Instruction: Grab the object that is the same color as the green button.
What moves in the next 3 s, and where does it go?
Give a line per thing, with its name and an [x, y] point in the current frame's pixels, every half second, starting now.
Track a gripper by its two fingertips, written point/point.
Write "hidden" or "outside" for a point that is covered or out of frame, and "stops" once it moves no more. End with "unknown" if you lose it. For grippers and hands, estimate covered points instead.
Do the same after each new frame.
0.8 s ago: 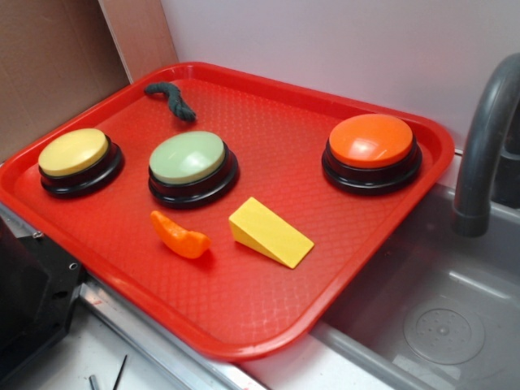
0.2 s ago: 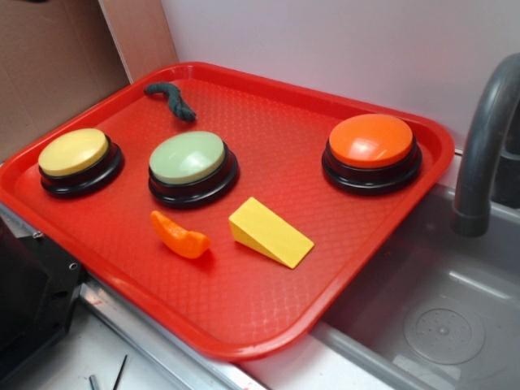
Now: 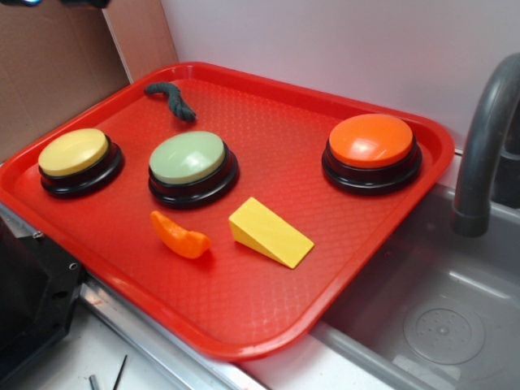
dark green twisted rope: [173, 100] [173, 100] [173, 100] [173, 100] [172, 103] [170, 107] [168, 111]
robot's right gripper: [33, 4]/[90, 8] [112, 69]/[169, 51] [130, 79]/[181, 61] [141, 89]/[191, 66] [162, 122]/[206, 100] [174, 118]/[200, 106] [174, 108]/[191, 105]

